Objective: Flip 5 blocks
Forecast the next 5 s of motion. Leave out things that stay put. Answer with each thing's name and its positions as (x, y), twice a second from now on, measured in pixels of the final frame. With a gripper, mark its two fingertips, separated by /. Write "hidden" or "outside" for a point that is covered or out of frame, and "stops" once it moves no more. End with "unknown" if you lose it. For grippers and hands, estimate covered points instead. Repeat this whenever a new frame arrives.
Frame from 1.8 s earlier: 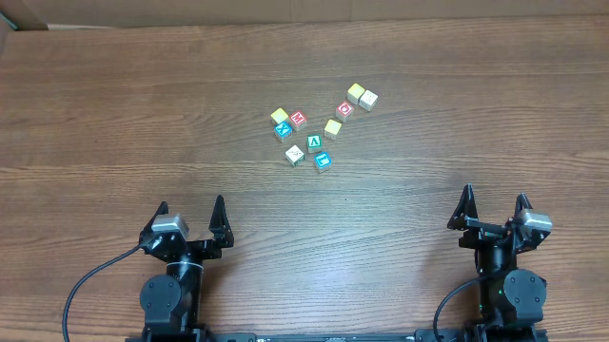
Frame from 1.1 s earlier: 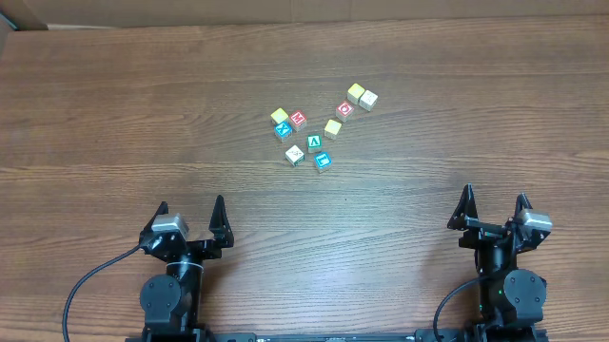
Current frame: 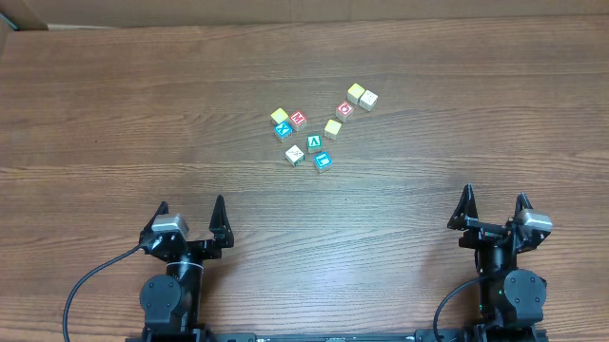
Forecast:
robot's left gripper: (166, 206)/(213, 198) (194, 201)/(240, 206) (208, 169)/(251, 169) (248, 144)/(293, 141) (253, 152)/(296, 149) (253, 151)/(295, 148) (258, 152)/(283, 152) (288, 161)/(299, 166) (282, 141)/(309, 157) (290, 150)/(308, 165) (290, 149)/(302, 159)
robot's right gripper: (468, 187)/(517, 196) (429, 199)/(474, 183) (390, 198)/(409, 177) (375, 181)/(375, 188) (389, 194)/(419, 209) (416, 193)/(461, 207) (401, 198)/(443, 213) (392, 217)/(431, 233) (390, 230)/(428, 248) (387, 234)/(425, 253) (386, 238)/(423, 257)

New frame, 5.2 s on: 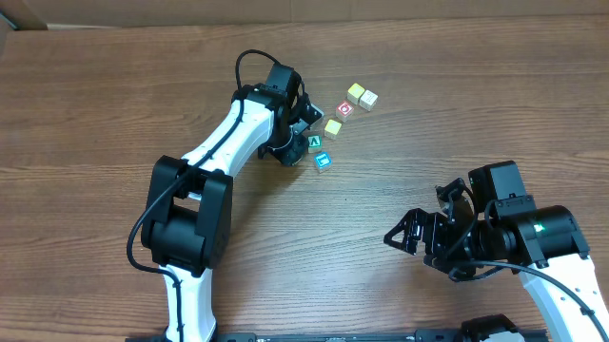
white picture block: (295, 156) (296, 156) (286, 155) (274, 152) hidden hidden hidden (299, 247) stops
robot's left gripper: (289, 150)/(297, 156) (294, 152)/(299, 156) (284, 150)/(289, 151) (274, 162)/(278, 162) (298, 239)/(301, 239) (293, 248)/(301, 247) (287, 247)/(311, 243) (275, 174)/(309, 171) (301, 167)/(329, 165) (316, 162)/(334, 157) (320, 164)/(332, 160)

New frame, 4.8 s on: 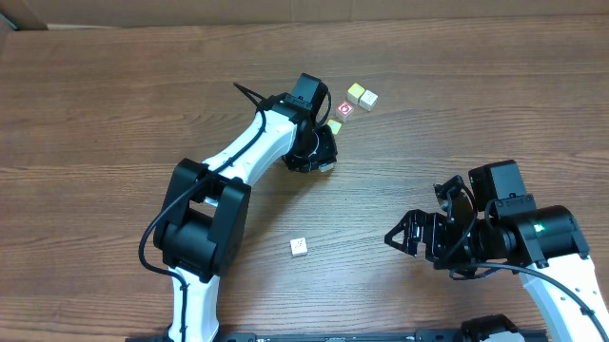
blue L block: (325, 162) (325, 162) (323, 162) (314, 158) (290, 158) hidden hidden hidden hidden hidden hidden
robot's left gripper: (321, 164)/(333, 159) (316, 165)/(332, 159) (319, 163)/(326, 160) (314, 163)/(318, 162) (282, 162)/(286, 162) (257, 189)/(262, 188) (263, 265)/(267, 264) (275, 256)/(279, 256) (281, 249)/(285, 248) (279, 249)/(288, 248) (271, 249)/(289, 246)

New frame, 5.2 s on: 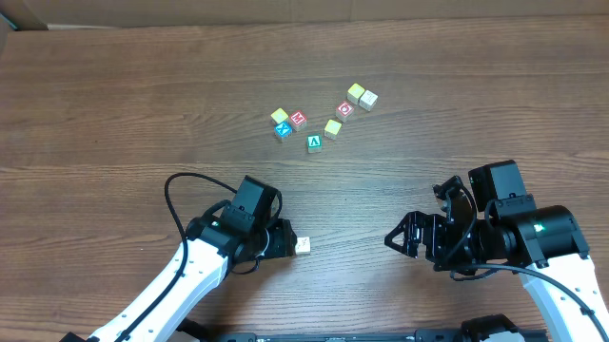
green V block: (314, 143) (314, 143) (314, 143) (314, 143) (314, 143) (315, 131) hidden hidden hidden hidden hidden
robot's left gripper: (269, 242)/(291, 238) (286, 173)/(314, 171) (307, 145)/(331, 144) (306, 150)/(325, 149) (310, 145)/(322, 144) (314, 134)/(321, 133) (295, 139)/(302, 138) (274, 151)/(280, 151) (253, 242)/(259, 241) (257, 269)/(262, 268) (255, 267)/(260, 266)

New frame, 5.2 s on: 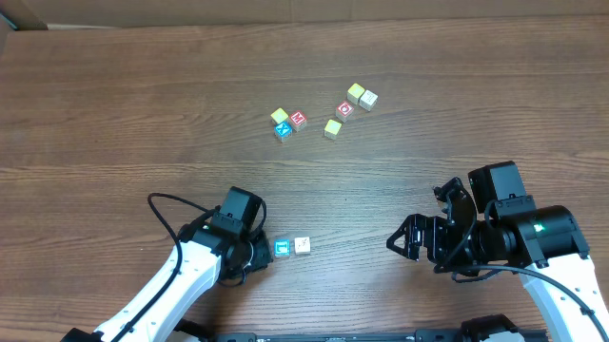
robot's left gripper: (255, 262)/(260, 260) (254, 257)/(266, 253) (254, 253)/(270, 248) (253, 245)/(253, 245) (246, 263)/(246, 263) (244, 256)/(244, 256) (242, 254)/(242, 254) (245, 254)/(245, 253) stops
robot's right gripper: (389, 245)/(428, 258) (389, 245)/(428, 257) (389, 244)/(427, 257) (389, 245)/(428, 258) (405, 240)/(413, 242) (404, 248)/(411, 250) (388, 237)/(391, 238) (360, 258)/(363, 258) (349, 236)/(349, 236) (339, 243)/(339, 243) (322, 247)/(323, 247)

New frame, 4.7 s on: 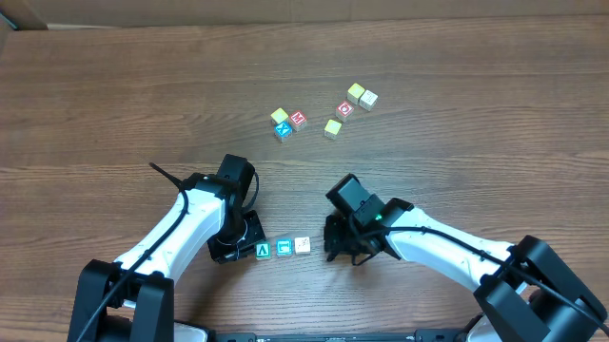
robot's left gripper: (247, 254)/(247, 254) (250, 253)/(250, 253) (253, 251)/(254, 251) (255, 251)/(256, 250) (257, 248)/(258, 248) (249, 255)/(250, 254) (249, 255)/(249, 255) (249, 254)/(250, 254) (254, 249)/(254, 249) (261, 256)/(261, 256) (262, 255)/(262, 255)
robot's right gripper: (330, 243)/(331, 243) (322, 246)/(322, 246) (318, 247)/(318, 247) (313, 247)/(313, 247) (310, 249)/(310, 249) (310, 249)/(311, 249) (317, 246)/(317, 246) (320, 235)/(320, 235) (316, 244)/(316, 244) stops

